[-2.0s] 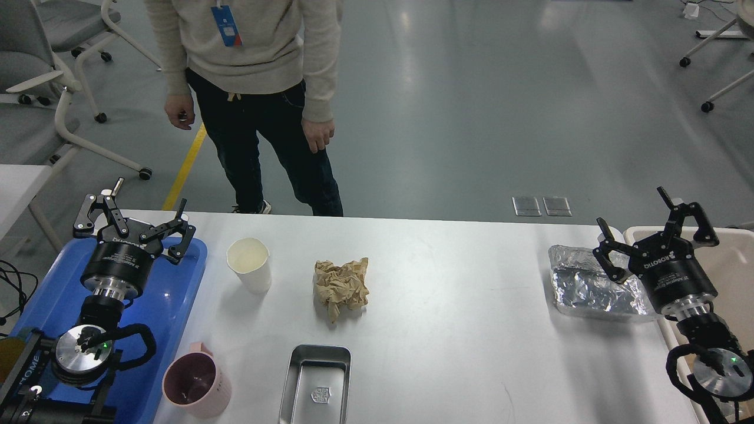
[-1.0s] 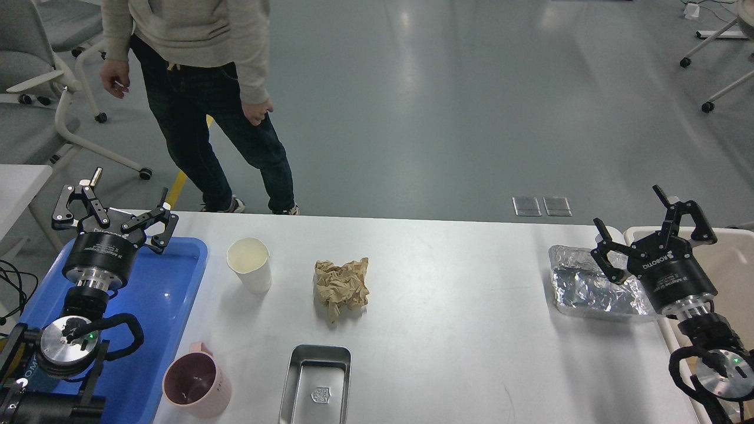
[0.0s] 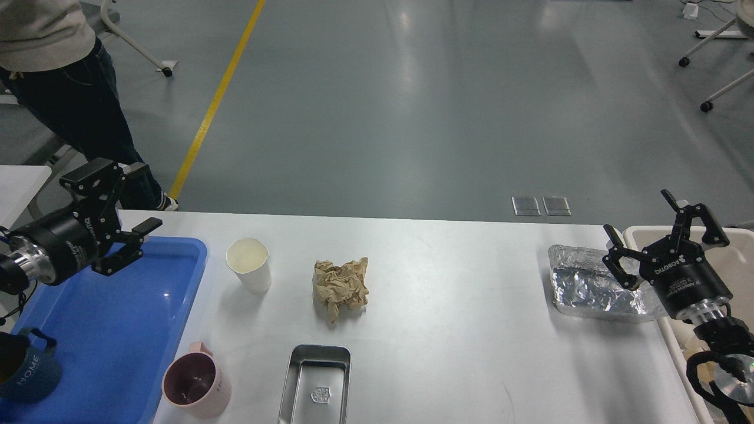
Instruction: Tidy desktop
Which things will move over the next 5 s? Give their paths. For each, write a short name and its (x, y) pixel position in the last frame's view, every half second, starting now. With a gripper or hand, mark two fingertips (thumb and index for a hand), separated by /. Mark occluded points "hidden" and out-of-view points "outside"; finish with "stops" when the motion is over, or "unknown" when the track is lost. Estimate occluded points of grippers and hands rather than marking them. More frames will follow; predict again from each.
pink mug: (197, 383) (197, 383) (197, 383) (197, 383) (197, 383) (197, 383) (197, 383) (197, 384) (204, 397) (146, 335) (93, 288)
robot's left gripper: (153, 165)/(169, 214) (103, 187)/(88, 232) (105, 212)/(81, 254) (115, 266)/(79, 300) (164, 350)/(121, 366) (177, 368)/(135, 380) (201, 386)/(167, 392) (188, 394)/(170, 398) (177, 402)/(177, 402) (153, 369)/(153, 369) (56, 276)/(56, 276)

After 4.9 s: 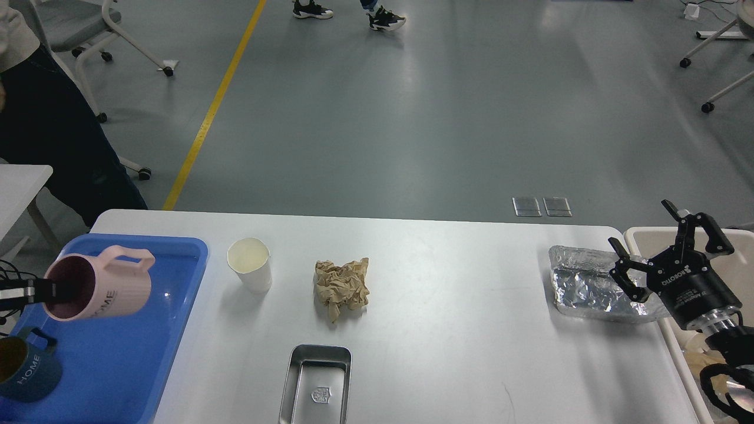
pink mug: (100, 285) (64, 301) (69, 346) (80, 367) (110, 352) (100, 368) (96, 367) (98, 372) (93, 372) stops
hand on the left: outside outside outside (96, 79)/(96, 91) (100, 82)/(99, 93) (96, 84)/(95, 95) (99, 88)/(98, 99) (99, 88)/(98, 98) (92, 88)/(92, 98) (92, 94)/(93, 104) (86, 101)/(87, 110)
hand on the right: outside (119, 85)/(127, 91) (165, 71)/(172, 78) (198, 59)/(205, 67) (193, 61)/(199, 68) (192, 60)/(197, 68) outside outside (204, 44)/(210, 51) (184, 49)/(190, 55) (161, 49)/(167, 55)
robot's left gripper: (66, 284)/(66, 284) (32, 303)/(30, 304) (47, 344)/(43, 345) (45, 379)/(34, 383) (85, 303)/(41, 320) (71, 123)/(52, 162) (63, 131)/(71, 181) (96, 160)/(67, 194) (147, 168)/(107, 183) (223, 234)/(192, 252) (258, 328)/(222, 340)

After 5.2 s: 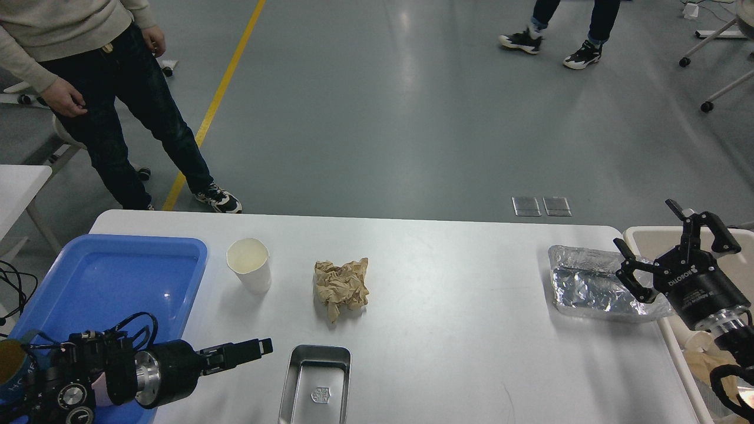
stainless steel tray: (316, 387) (316, 387) (313, 383) (298, 361) (254, 316) (183, 259) (131, 236) (72, 244) (54, 261) (85, 272) (117, 276)
hand on the left: (84, 104)/(85, 113) (54, 110)/(55, 119) (57, 106)/(58, 115) (78, 96)/(76, 104) (91, 89)/(89, 97) (95, 87)/(92, 96) stops
hand on the right: (151, 49)/(158, 55) (143, 53)/(151, 59) (154, 55)/(161, 61) (178, 57)/(184, 63) (194, 59)/(200, 66) (198, 61)/(204, 68) stops
robot's left gripper: (276, 347)/(239, 355) (302, 372)/(273, 374) (303, 388)/(297, 388) (284, 388)/(284, 388) (247, 327)/(247, 327) (164, 248)/(164, 248) (114, 237)/(114, 237) (38, 253)/(38, 253) (27, 277)/(27, 277) (61, 290)/(61, 290) (95, 291)/(92, 293)

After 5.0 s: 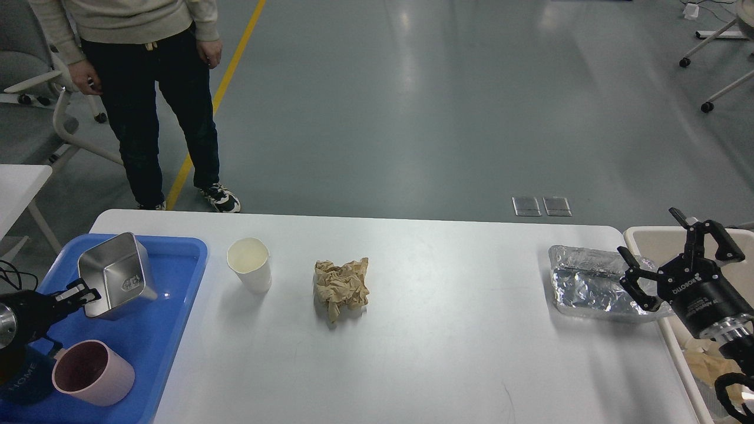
stainless steel tray: (117, 276) (131, 302) (130, 306) stops
hand on the left: (99, 86)/(97, 94) (98, 87)/(95, 95) (95, 88)/(93, 96) (92, 89)/(90, 97) (74, 93)/(69, 101) (43, 99)/(43, 107) (51, 54)/(49, 62) outside (118, 56)/(117, 64) (208, 79)/(205, 87) (295, 106)/(291, 116)
hand on the right: (204, 60)/(210, 67) (204, 60)/(210, 67) outside outside outside outside outside outside (245, 46)/(251, 53) (333, 57)/(338, 63) (416, 77)/(422, 84)
robot's left gripper: (95, 292)/(92, 293) (107, 295)/(93, 304) (97, 202)/(76, 239) (18, 107)/(42, 156) outside/(13, 148) (19, 199)/(85, 203) (72, 213)/(130, 224) (78, 211)/(135, 222) (83, 214)/(140, 224) (85, 215)/(141, 225) (88, 218)/(144, 229)
robot's right gripper: (668, 204)/(621, 239) (668, 204)/(621, 239) (667, 204)/(620, 239) (672, 203)/(625, 239) (675, 203)/(629, 239) (687, 204)/(644, 243) (704, 197)/(670, 241) (691, 184)/(707, 221) (701, 191)/outside (715, 201)/outside (725, 262)/outside

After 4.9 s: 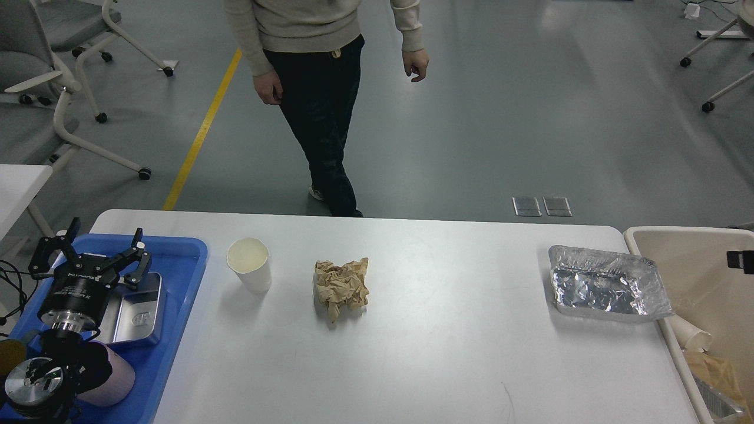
aluminium foil tray: (608, 284) (608, 284) (608, 284) (608, 284) (608, 284) (608, 284) (608, 285) (606, 291) (596, 282) (593, 271) (617, 248)
hand on the left: (280, 95)/(277, 105) (333, 133)/(328, 143) (372, 125)/(366, 134) (405, 123)/(398, 130) (410, 146)/(405, 154) (389, 142)/(387, 154) (443, 139)/(437, 149) (467, 141)/(459, 151) (466, 139)/(459, 148) (462, 133)/(455, 142) (442, 131)/(436, 140)
hand on the right: (408, 74)/(415, 81) (437, 84)/(442, 91) (502, 118)/(503, 127) (526, 135)/(529, 143) (537, 129)/(542, 137) (551, 135)/(555, 142) (568, 148)/(569, 155) (589, 150)/(590, 157) (588, 149)/(589, 157) (582, 146)/(583, 154) (568, 137)/(570, 145)
robot's left gripper: (85, 218)/(142, 228) (97, 222)/(152, 232) (98, 229)/(153, 239) (97, 234)/(152, 245) (97, 238)/(151, 248) (96, 240)/(150, 251) stops
robot's right gripper: (719, 252)/outside (684, 284)/(732, 296) (639, 282)/(684, 293) (636, 283)/(683, 289) (634, 288)/(682, 291) (639, 297)/(685, 302) (645, 310)/(673, 314) (652, 319)/(661, 320) (641, 315)/(641, 315) (646, 297)/(646, 297) (660, 273)/(660, 273)

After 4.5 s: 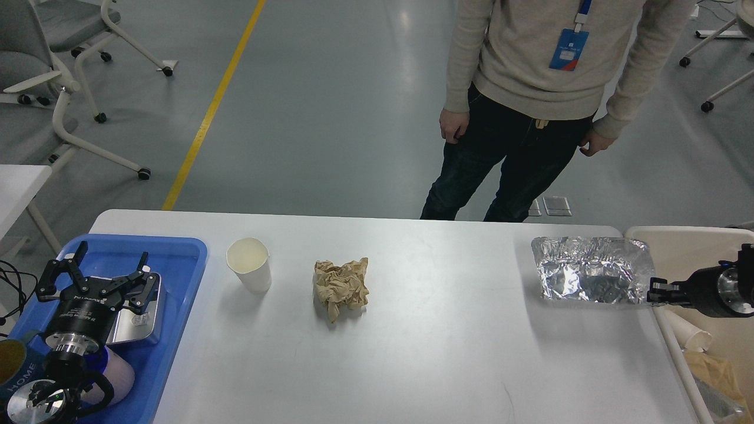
aluminium foil tray: (593, 272) (616, 249) (640, 226) (636, 206) (526, 214) (485, 226) (477, 228) stops
hand on the left: (463, 133)/(456, 143) (443, 131)/(437, 140) (423, 129)/(418, 137) (411, 126)/(405, 135) (502, 129)/(493, 138) (518, 121)/(509, 130) (485, 106)/(478, 115) (438, 85)/(434, 94) (427, 72)/(422, 81) (439, 41)/(436, 50) outside
hand on the right: (582, 146)/(583, 154) (568, 137)/(570, 145) (555, 128)/(557, 136) (555, 128)/(556, 135) (613, 145)/(613, 153) (632, 145)/(633, 153) (599, 132)/(602, 139) (546, 114)/(551, 119) (500, 114)/(506, 121) (421, 129)/(427, 136) (395, 83)/(401, 89)
robot's left gripper: (93, 242)/(148, 252) (92, 243)/(147, 253) (92, 241)/(147, 252) (90, 237)/(146, 248) (74, 233)/(130, 246) (51, 229)/(110, 244) outside/(34, 224) outside/(6, 235) (49, 189)/(43, 240) (65, 199)/(55, 247) (71, 208)/(53, 249)
robot's right gripper: (646, 298)/(646, 298) (660, 273)/(660, 273) (700, 250)/(700, 250) (691, 237)/(691, 237) (579, 233)/(579, 233) (529, 242)/(529, 242) stops

